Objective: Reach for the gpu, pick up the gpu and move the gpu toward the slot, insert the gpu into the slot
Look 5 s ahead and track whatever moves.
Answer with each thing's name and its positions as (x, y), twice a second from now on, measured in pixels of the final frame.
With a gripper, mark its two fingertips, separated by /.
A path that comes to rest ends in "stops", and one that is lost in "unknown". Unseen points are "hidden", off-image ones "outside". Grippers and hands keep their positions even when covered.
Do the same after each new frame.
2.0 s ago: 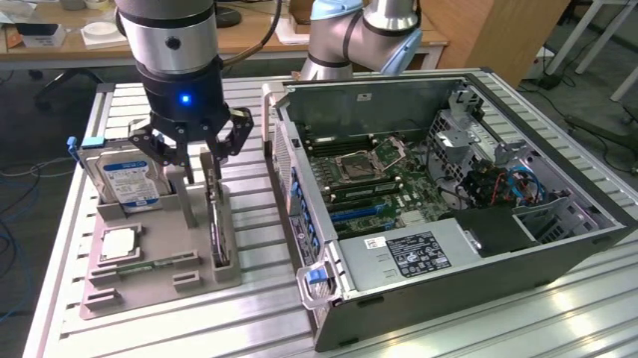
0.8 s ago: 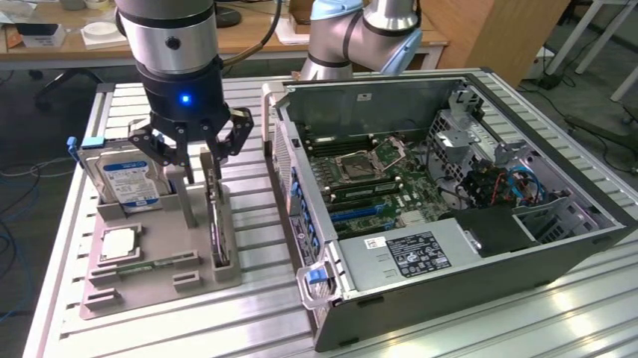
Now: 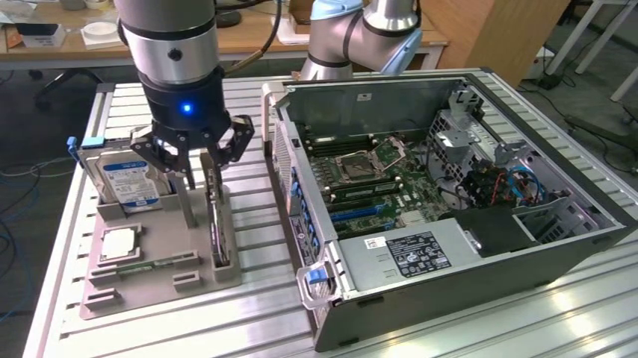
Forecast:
gripper: (218, 183)/(194, 187) (219, 189)/(195, 193) (220, 193)/(197, 197) (220, 197)/(197, 201) (221, 200)/(198, 204) (224, 202)/(195, 207) (226, 205)/(194, 211) (227, 209)/(195, 215) (228, 213)/(196, 218) (228, 215)/(197, 220) (229, 219)/(198, 224)

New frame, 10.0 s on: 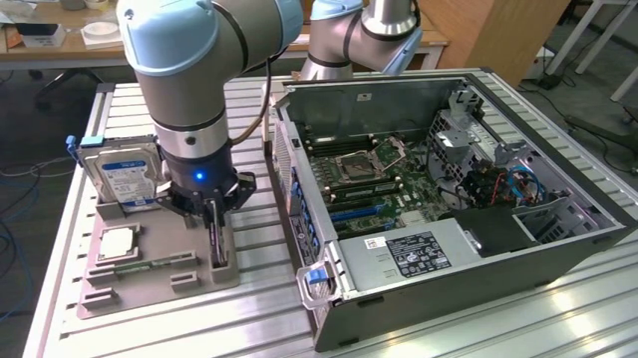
graphics card: (215, 217) (215, 217) (215, 217) (215, 217) (214, 212) (212, 206) (210, 195) (207, 185) (205, 174) (203, 162) (201, 151)
gripper: (221, 224)/(210, 226) (222, 224)/(211, 226) (222, 224)/(211, 226) (222, 224)/(211, 226) (221, 219)/(210, 220) (220, 211)/(208, 212) (218, 202)/(206, 204) (216, 188)/(203, 190) (214, 177)/(201, 179) (212, 166)/(198, 167) (209, 153)/(195, 155)

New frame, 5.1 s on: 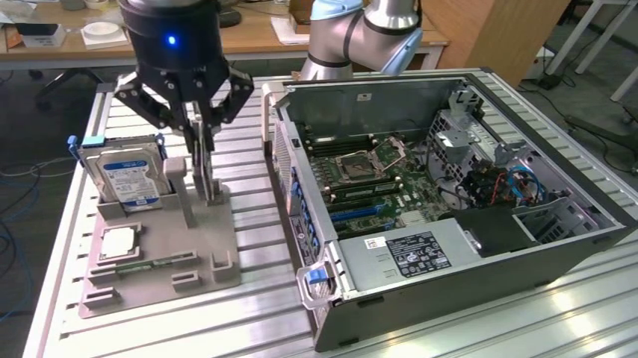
graphics card: (200, 148) (198, 138) (196, 128) (194, 120) (193, 119) (195, 119) (205, 119) (223, 117) (241, 116) (257, 114) (272, 113)
gripper: (209, 151)/(195, 152) (207, 139)/(192, 141) (205, 129)/(190, 131) (204, 122)/(188, 123) (204, 125)/(188, 127) (204, 125)/(189, 126) (215, 124)/(200, 125) (232, 123)/(217, 124) (247, 121)/(232, 122) (261, 120)/(247, 121) (275, 118)/(261, 120)

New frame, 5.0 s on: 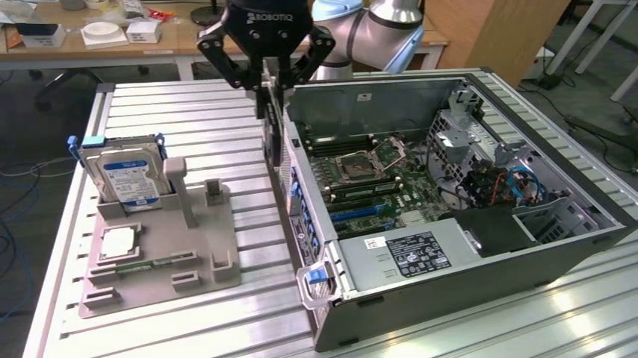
graphics card: (272, 113) (284, 113) (295, 112) (304, 112) (312, 111) (321, 111) (331, 110) (340, 109) (350, 109) (360, 108) (371, 108)
gripper: (275, 118)/(261, 120) (287, 117)/(274, 118) (297, 117)/(283, 118) (305, 116)/(292, 117) (312, 115)/(299, 116) (320, 115)/(307, 116) (330, 114)/(317, 115) (339, 113)/(327, 114) (348, 112)/(336, 113) (357, 112)/(345, 113) (368, 111)/(356, 112)

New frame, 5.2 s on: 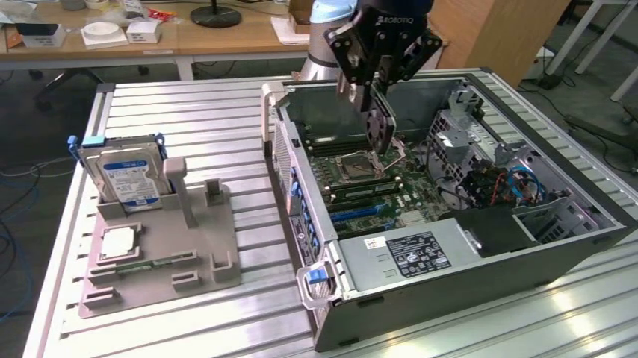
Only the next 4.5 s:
graphics card: (375, 107) (385, 107) (395, 106) (407, 105) (419, 105) (431, 103) (440, 102) stops
gripper: (372, 110)/(360, 111) (383, 110)/(371, 111) (394, 109)/(382, 110) (407, 108)/(395, 109) (419, 107)/(408, 107) (430, 105)/(419, 106) (441, 104)/(431, 105) stops

